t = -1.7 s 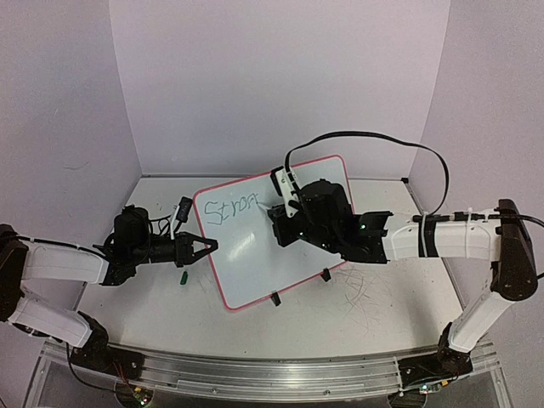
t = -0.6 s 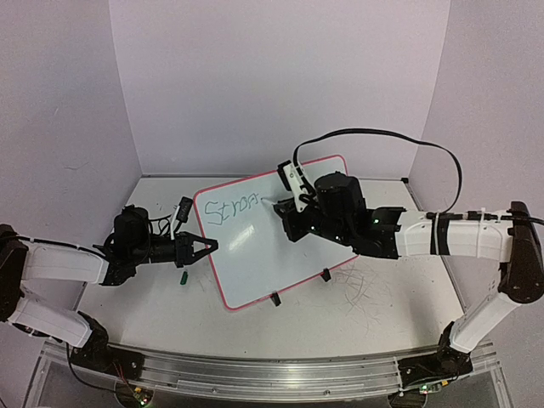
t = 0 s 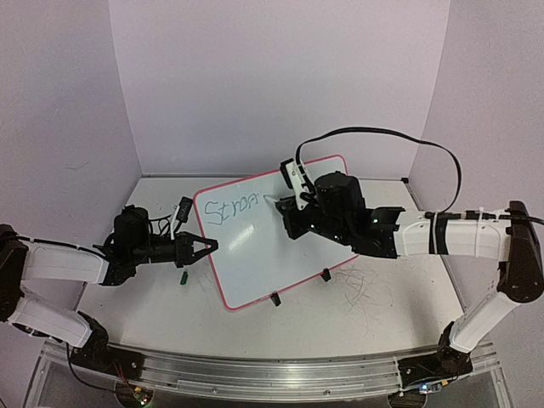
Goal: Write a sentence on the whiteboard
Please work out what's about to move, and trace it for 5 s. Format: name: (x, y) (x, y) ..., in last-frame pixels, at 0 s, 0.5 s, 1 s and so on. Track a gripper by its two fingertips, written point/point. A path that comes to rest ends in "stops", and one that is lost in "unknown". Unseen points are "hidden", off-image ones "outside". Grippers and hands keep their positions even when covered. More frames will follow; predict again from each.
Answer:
white marker pen: (279, 203) (277, 200) (274, 200) (277, 207) (279, 202) (280, 201) (281, 214) (273, 220) (285, 206) stops
right gripper: (279, 200)/(275, 204) (277, 197)/(273, 201) (275, 197)/(271, 201) (277, 204)/(273, 208) (279, 199)/(276, 203) (280, 198)/(276, 202) (281, 211)/(277, 215) (274, 216)/(270, 220) (286, 202)/(282, 207) stops

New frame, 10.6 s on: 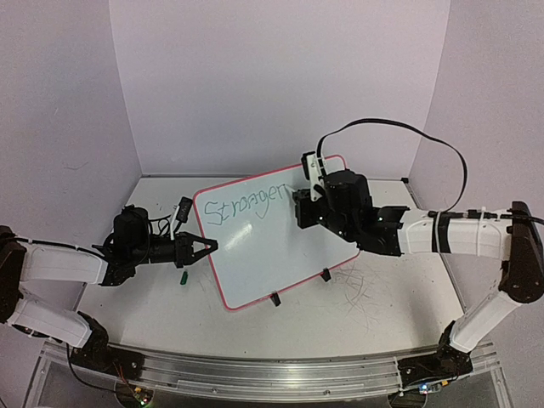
white marker pen: (297, 194) (307, 197) (312, 199) (313, 199) (314, 200) (311, 197) (313, 195) (315, 192) (315, 189) (311, 190) (311, 199)
right gripper: (297, 190)/(292, 195) (307, 194)/(303, 198) (313, 196)/(309, 200) (314, 196)/(310, 200) (314, 196)/(310, 200) (311, 193)/(307, 197) (314, 191)/(310, 195) (316, 188)/(312, 192) (315, 185)/(310, 188) (312, 186)/(307, 190) (312, 196)/(308, 199)

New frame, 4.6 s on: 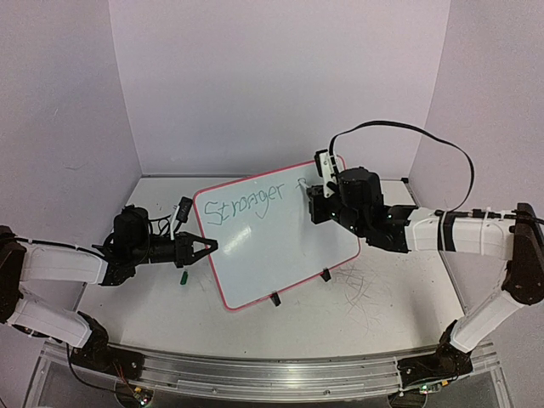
white marker pen: (310, 190) (311, 201) (321, 198) (324, 190) (322, 191) (321, 188) (322, 192) stops
right gripper: (311, 186)/(307, 190) (312, 197)/(308, 201) (321, 195)/(316, 198) (325, 187)/(320, 190) (323, 188)/(319, 191) (322, 185)/(318, 188) (323, 189)/(319, 192) stops

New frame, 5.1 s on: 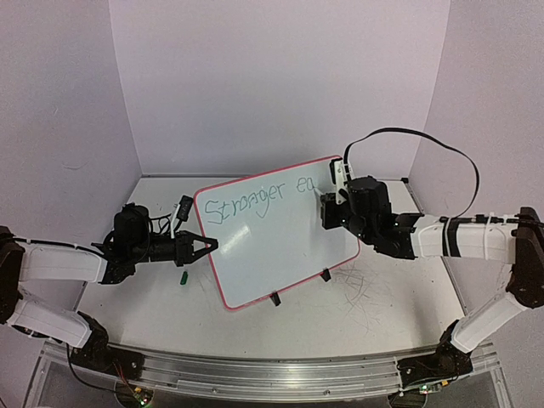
white marker pen: (324, 197) (328, 191) (331, 186) (329, 187) (328, 187) (327, 192) (328, 194) (330, 190) (330, 180) (331, 179) (332, 186)
right gripper: (325, 194)/(320, 197) (329, 187)/(325, 190) (331, 182)/(327, 186) (330, 183)/(326, 186) (329, 184)/(325, 187) (328, 189)/(324, 192) (330, 192)/(325, 194) (332, 186)/(326, 189) (332, 176)/(326, 179) (332, 176)/(327, 179) (334, 182)/(329, 185)

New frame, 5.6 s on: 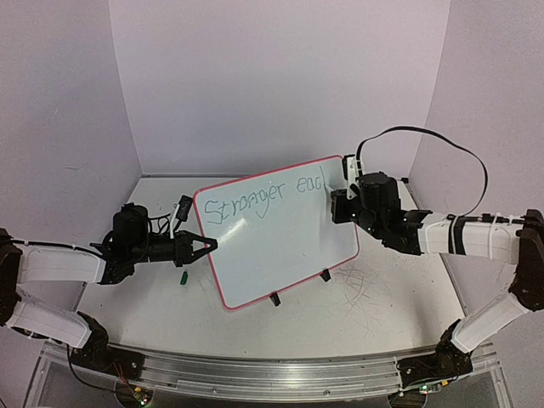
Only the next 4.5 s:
white marker pen: (334, 194) (334, 188) (336, 191) (350, 185) (304, 218) (255, 252) (245, 256) (244, 256) (241, 259) (239, 262)
right gripper: (336, 190)/(331, 193) (336, 184)/(331, 187) (338, 188)/(334, 190) (351, 182)/(347, 185) (304, 215)/(300, 220) (254, 249)/(251, 255) (243, 252)/(240, 258) (242, 251)/(239, 257) (240, 254)/(237, 260) (238, 257)/(235, 263)

